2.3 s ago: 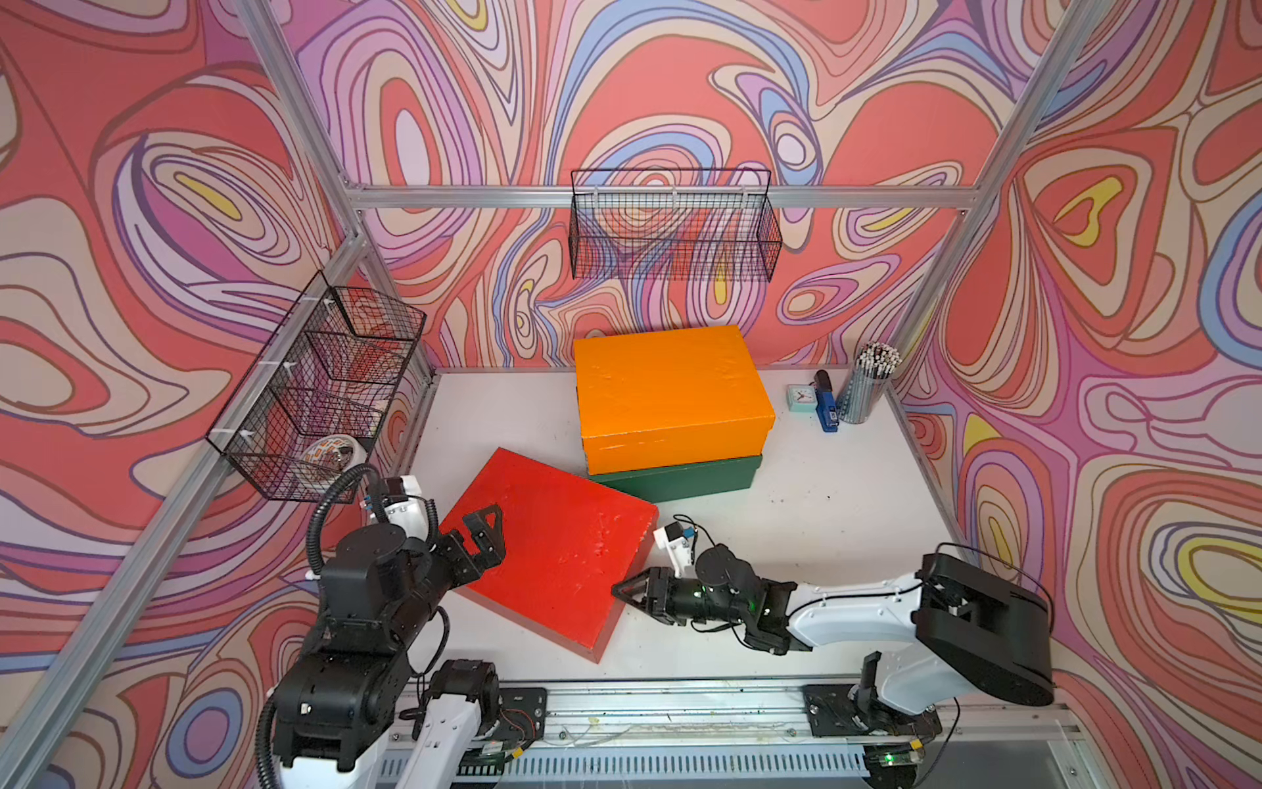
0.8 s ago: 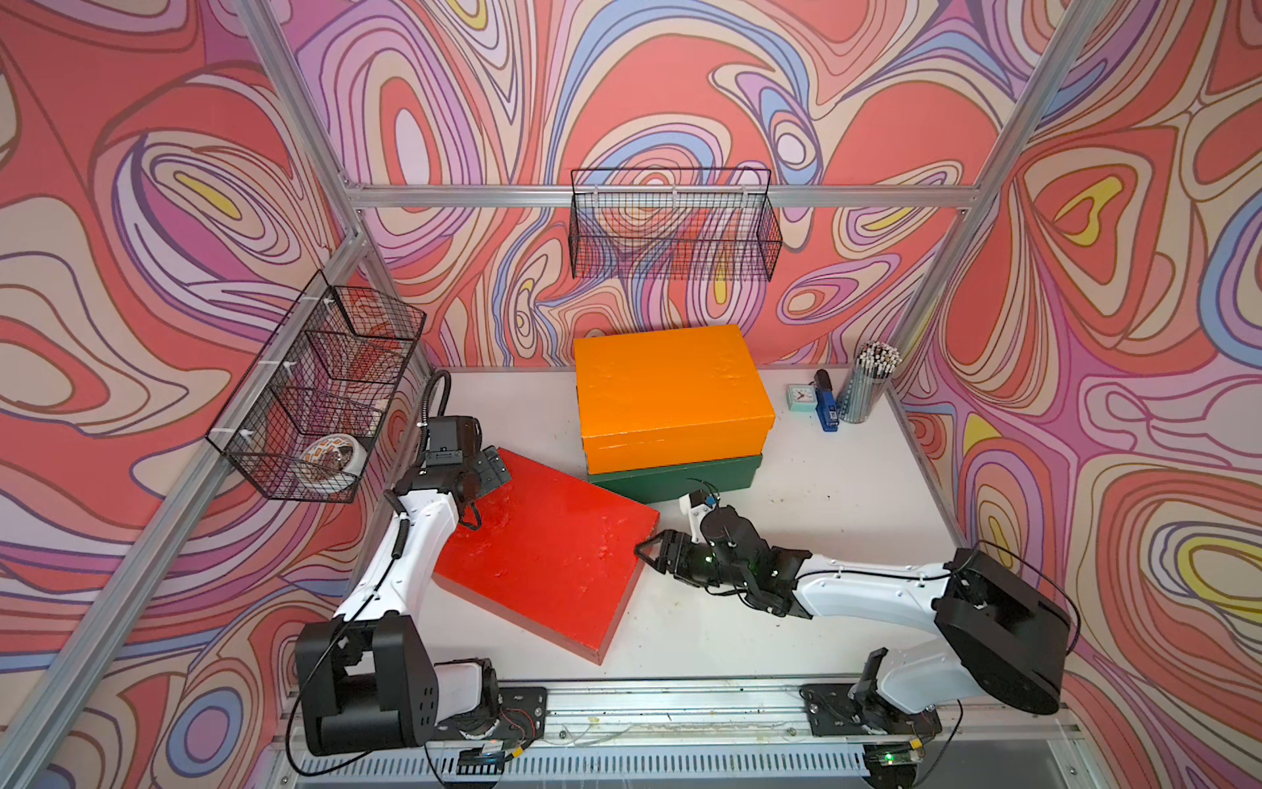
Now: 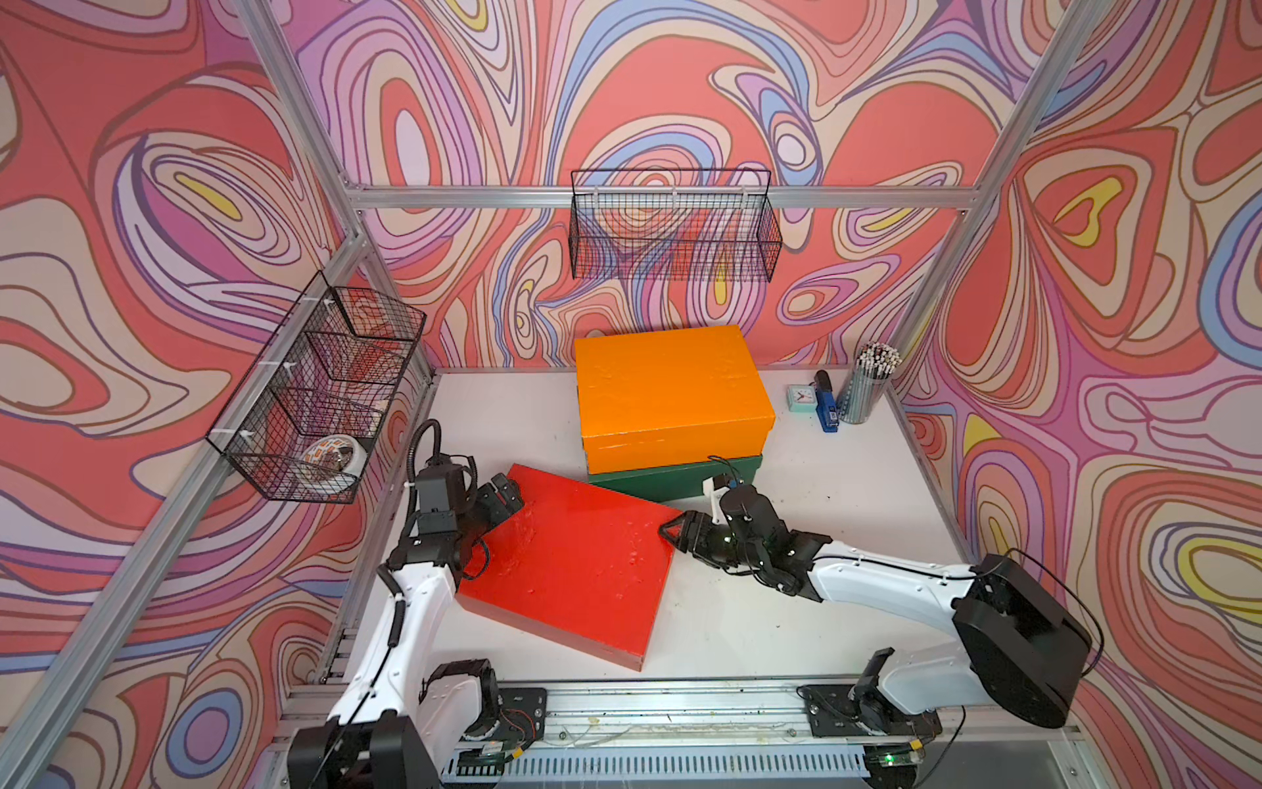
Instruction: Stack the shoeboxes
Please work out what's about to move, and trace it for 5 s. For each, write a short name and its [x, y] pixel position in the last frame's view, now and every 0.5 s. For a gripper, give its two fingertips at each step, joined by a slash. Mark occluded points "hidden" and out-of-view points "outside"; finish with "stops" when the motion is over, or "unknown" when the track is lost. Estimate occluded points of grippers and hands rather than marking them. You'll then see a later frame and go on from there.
red shoebox: [574, 560] [625, 568] [688, 564] [696, 564] [699, 564] [702, 566] [704, 557] [715, 534] [721, 504] [698, 458] [674, 412]
robot's left gripper: [480, 514]/[517, 487] [530, 560]/[565, 535] [587, 559]/[625, 543] [589, 551]/[631, 536] [598, 572]/[637, 558] [607, 568]/[645, 554] [605, 568]/[648, 554] [607, 550]/[655, 539] [610, 508]/[664, 501] [588, 453]/[652, 449] [570, 400]/[632, 386]
robot's right gripper: [661, 529]/[681, 540] [697, 513]/[717, 528] [734, 493]/[758, 512] [748, 497]/[781, 521] [748, 528]/[782, 552] [750, 536]/[784, 558] [751, 525]/[784, 546] [762, 506]/[796, 527] [790, 450]/[823, 471] [762, 389]/[796, 412] [729, 358]/[766, 381]

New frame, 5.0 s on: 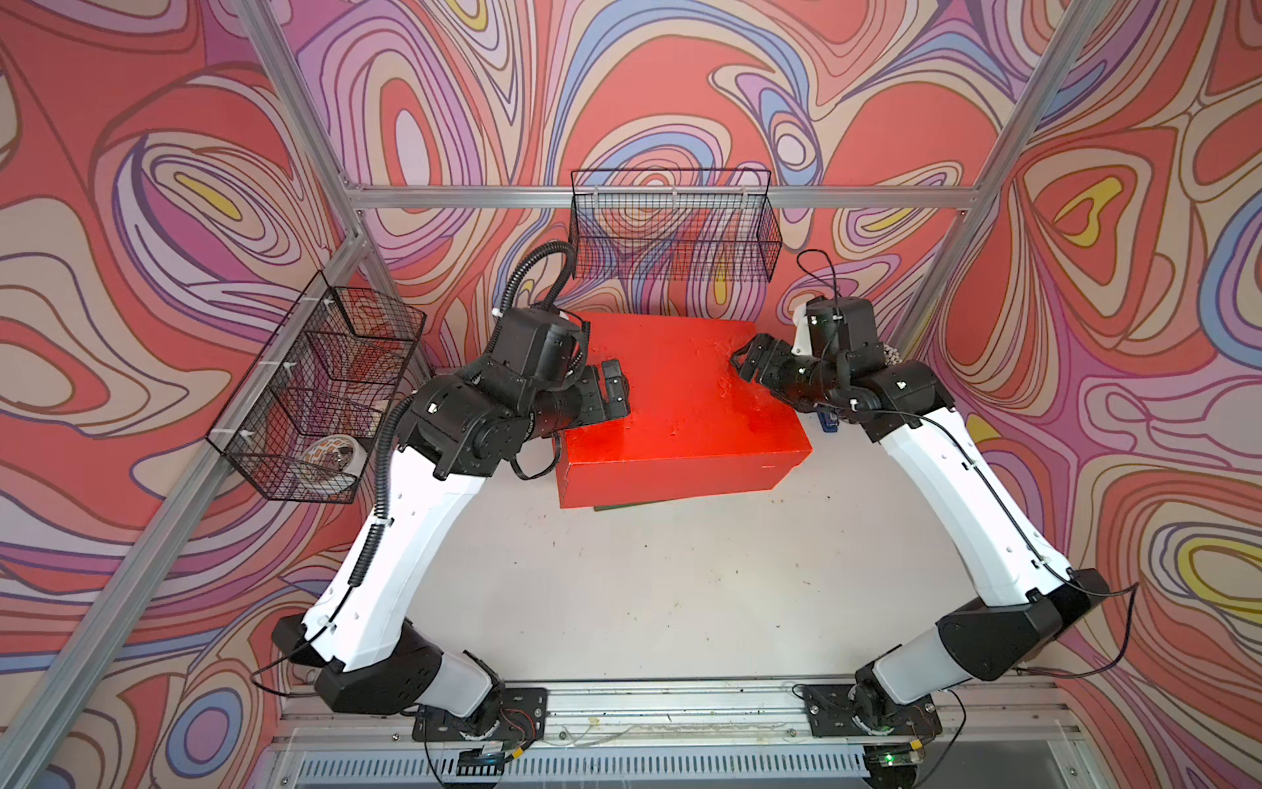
red shoebox: [674, 412] [659, 385] [653, 385] [651, 375] [651, 373] [651, 373] [651, 373] [653, 371] stops
robot's left gripper: [570, 400]/[632, 386] [557, 372]/[610, 350] [555, 374]/[600, 350] [555, 361]/[593, 333] [548, 360]/[588, 332] [516, 405]/[560, 379] [526, 449]/[568, 434] [534, 434]/[575, 421] [549, 427]/[586, 417] [557, 424]/[592, 412] [541, 417]/[579, 408]
robot's right gripper: [729, 358]/[766, 381] [707, 329]/[745, 351] [698, 322]/[742, 342] [706, 319]/[748, 337] [732, 308]/[775, 325] [736, 333]/[779, 346] [733, 402]/[777, 409] [726, 409]/[771, 415] [734, 399]/[779, 411] [741, 397]/[785, 411] [753, 391]/[798, 406]

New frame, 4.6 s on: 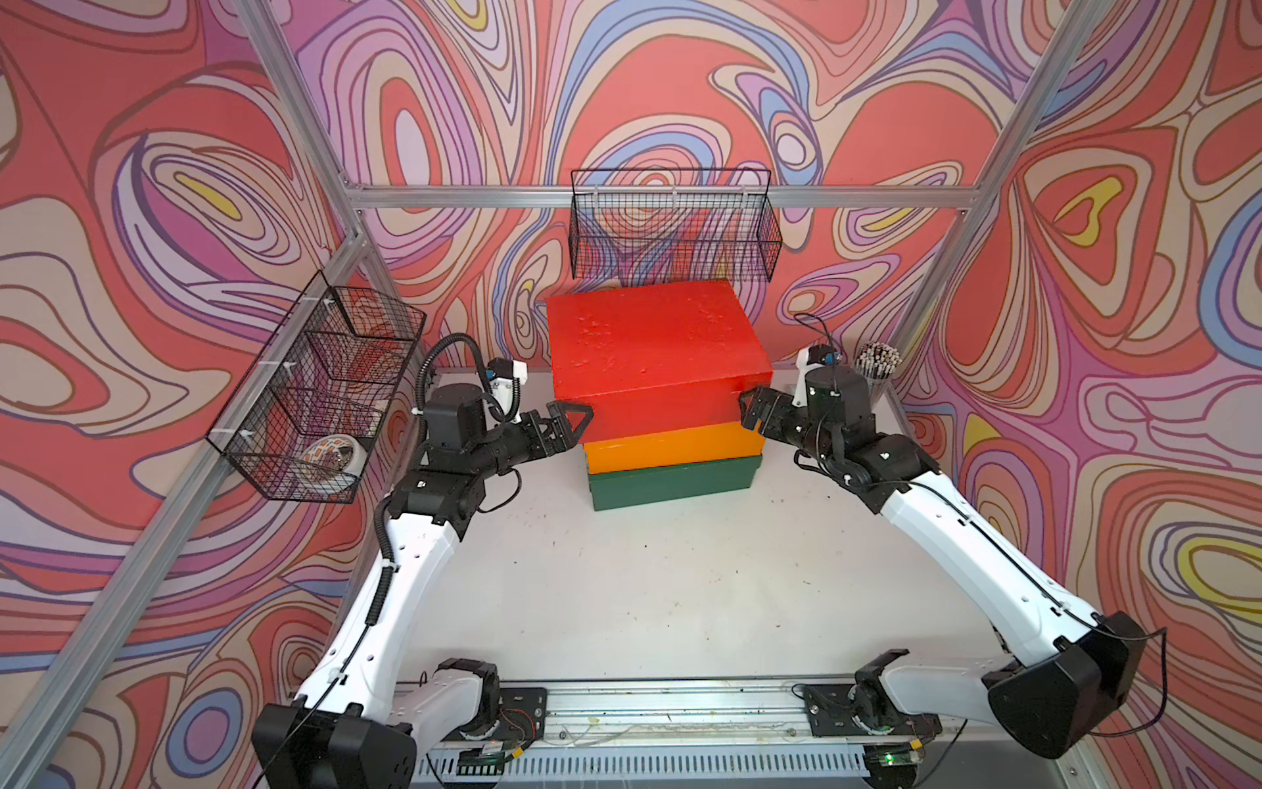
robot's left gripper: [556, 423]/[591, 412] [534, 416]/[573, 409] [520, 409]/[563, 398] [532, 381]/[573, 364] [551, 376]/[586, 357] [566, 365]/[596, 344] [572, 365]/[602, 344] [572, 364]/[603, 344] [496, 405]/[546, 389] [449, 486]/[502, 469] [457, 509]/[506, 497]
robot's right gripper: [742, 396]/[786, 410] [763, 389]/[808, 405] [786, 390]/[832, 409] [772, 387]/[818, 403] [760, 391]/[806, 406] [753, 387]/[799, 402] [755, 376]/[800, 393] [758, 376]/[803, 393] [802, 409]/[843, 419] [802, 454]/[856, 463] [818, 469]/[870, 483]

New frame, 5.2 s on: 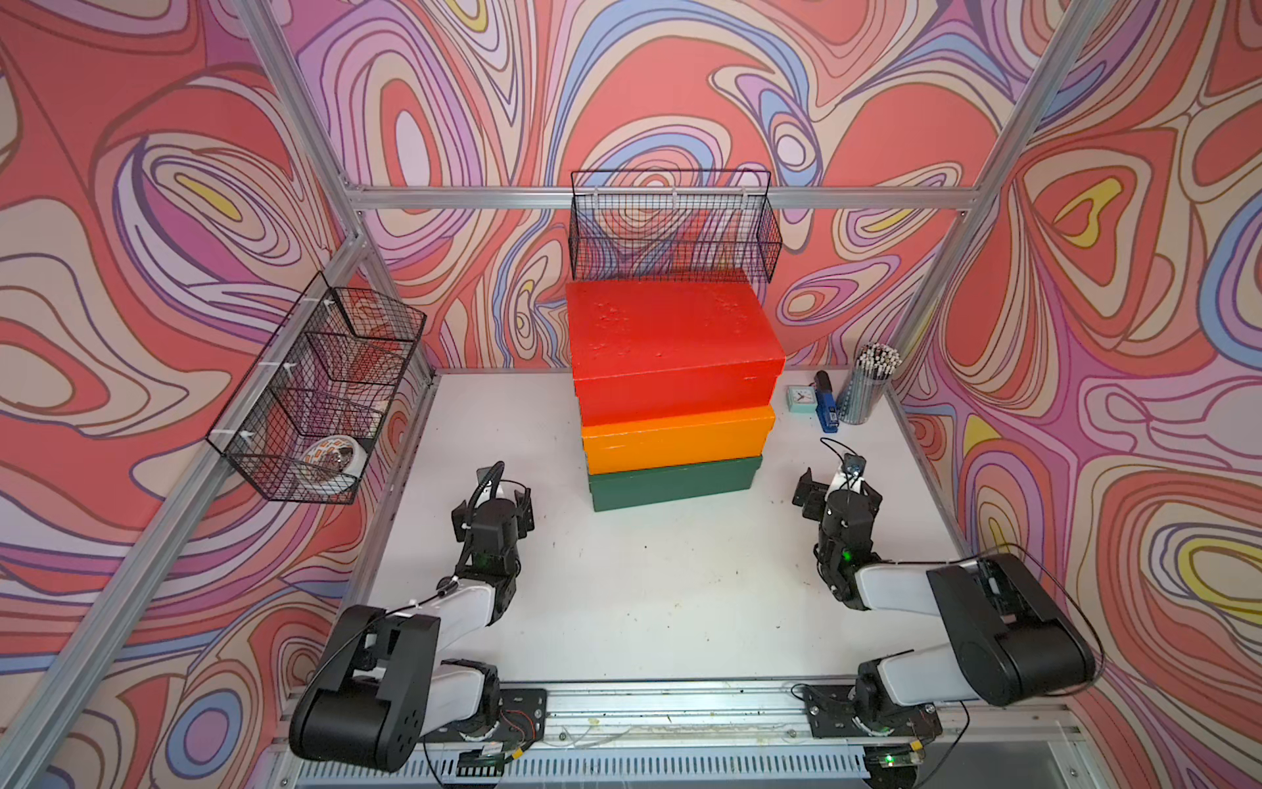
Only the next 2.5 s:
robot's right gripper: [809, 470]/[860, 482] [809, 455]/[857, 463] stops

